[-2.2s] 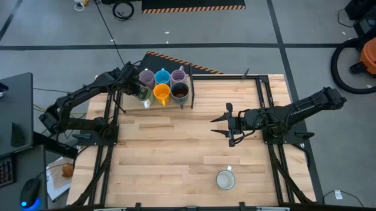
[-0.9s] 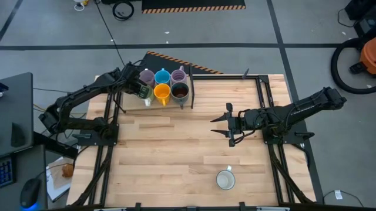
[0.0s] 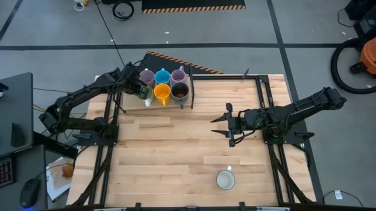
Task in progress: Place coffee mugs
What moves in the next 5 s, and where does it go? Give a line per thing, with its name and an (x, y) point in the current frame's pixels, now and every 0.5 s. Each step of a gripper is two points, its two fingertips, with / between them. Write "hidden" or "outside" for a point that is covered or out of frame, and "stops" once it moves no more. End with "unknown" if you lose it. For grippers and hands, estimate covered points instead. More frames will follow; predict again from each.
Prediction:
white mug with blue pattern: (226, 179) (226, 179) (226, 179) (226, 179) (226, 179) (226, 179) (226, 179) (226, 179) (224, 179) (220, 175) (210, 158)
robot's left gripper: (139, 89)/(140, 89) (141, 90)/(142, 90) (141, 89)/(143, 90) (140, 82)/(144, 84) (172, 111)/(172, 115) (174, 125)/(174, 130) (176, 122)/(177, 127) (177, 123)/(178, 128) (177, 123)/(178, 128) (177, 123)/(178, 128) (179, 132)/(180, 136)
robot's right gripper: (211, 130)/(210, 122) (211, 130)/(210, 123) (211, 130)/(210, 123) (211, 131)/(211, 123) (214, 147)/(212, 140) (230, 164)/(227, 157) (233, 167)/(228, 160) (233, 172)/(227, 166) (228, 171)/(224, 168) (225, 167)/(223, 165) (218, 156)/(217, 153)

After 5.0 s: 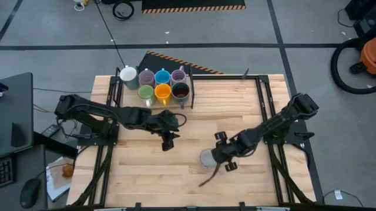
white mug with blue pattern: (210, 158) (209, 137) (207, 125) (204, 126) (203, 128) stops
robot's left gripper: (179, 132)/(180, 136) (179, 128)/(181, 132) (178, 127)/(180, 131) (176, 128)/(178, 132) (174, 129)/(176, 133) (176, 133)/(178, 137) (186, 144)/(187, 149) (193, 154)/(195, 158) (198, 150)/(200, 154) (199, 145)/(201, 149) (201, 141)/(204, 145)
robot's right gripper: (218, 156)/(217, 153) (216, 136)/(217, 134) (215, 131)/(217, 129) (212, 136)/(214, 132) (208, 141)/(210, 136) (210, 146)/(210, 141) (218, 135)/(218, 129) (218, 134)/(218, 128) (222, 134)/(221, 128) stops

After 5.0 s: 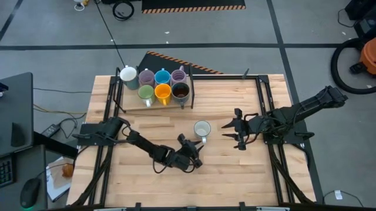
white mug with blue pattern: (202, 130) (203, 130) (201, 129) (195, 130) (189, 131) (175, 124) (167, 126) (157, 125) (147, 121) (140, 113) (137, 108)
robot's left gripper: (201, 141)/(204, 145) (206, 140)/(208, 143) (207, 139)/(207, 139) (204, 145)/(204, 145) (195, 143)/(195, 143) (181, 139)/(182, 139) (173, 140)/(174, 140) (162, 138)/(162, 138) (153, 132)/(153, 132) (148, 123)/(148, 123) (146, 118)/(146, 119)

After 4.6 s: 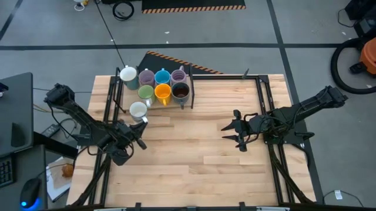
white mug with blue pattern: (139, 112) (136, 107) (133, 103) (128, 102) (127, 102) (126, 100) (128, 101) (134, 109) (142, 119) (148, 126) (149, 131)
robot's left gripper: (147, 122)/(147, 122) (146, 116)/(146, 116) (144, 111)/(144, 111) (139, 108)/(139, 108) (137, 107)/(138, 107) (137, 106)/(137, 106) (137, 106)/(137, 106) (143, 117)/(143, 117) (148, 128)/(148, 128) (154, 136)/(154, 137) (156, 141)/(156, 141)

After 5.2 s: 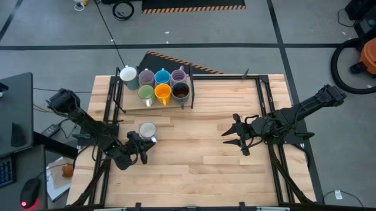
robot's left gripper: (156, 142)/(156, 143) (155, 146)/(156, 149) (163, 142)/(164, 143) (172, 134)/(173, 135) (164, 133)/(166, 135) (162, 133)/(164, 134) (158, 142)/(159, 143) (152, 151)/(153, 152) (159, 149)/(160, 150) (156, 145)/(157, 146) (145, 148)/(146, 150)
robot's right gripper: (223, 142)/(222, 136) (223, 142)/(222, 136) (223, 142)/(222, 136) (221, 145)/(219, 139) (215, 147)/(214, 141) (215, 149)/(214, 143) (215, 149)/(214, 143) (216, 151)/(214, 145) (214, 149)/(212, 142) stops

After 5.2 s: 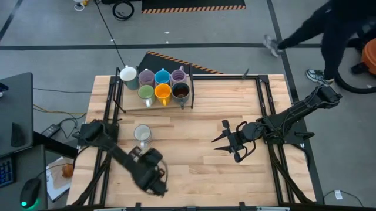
white mug with blue pattern: (143, 134) (143, 134) (143, 134) (143, 134) (143, 134) (143, 134) (133, 138) (133, 141) (148, 143) (165, 140) (182, 137)
robot's left gripper: (149, 155)/(151, 156) (141, 162)/(142, 163) (138, 154)/(145, 157) (141, 149)/(149, 154) (141, 146)/(148, 149) (142, 144)/(146, 145) (141, 144)/(143, 144) (143, 144)/(144, 144) (160, 146)/(161, 146) (180, 149)/(180, 149) (193, 146)/(193, 146)
robot's right gripper: (214, 149)/(212, 142) (214, 149)/(212, 142) (213, 148)/(211, 142) (214, 149)/(211, 143) (213, 149)/(211, 143) (213, 149)/(211, 143) (213, 149)/(211, 143) (213, 149)/(211, 143) (213, 147)/(211, 141) (213, 147)/(211, 141) (217, 141)/(215, 135)

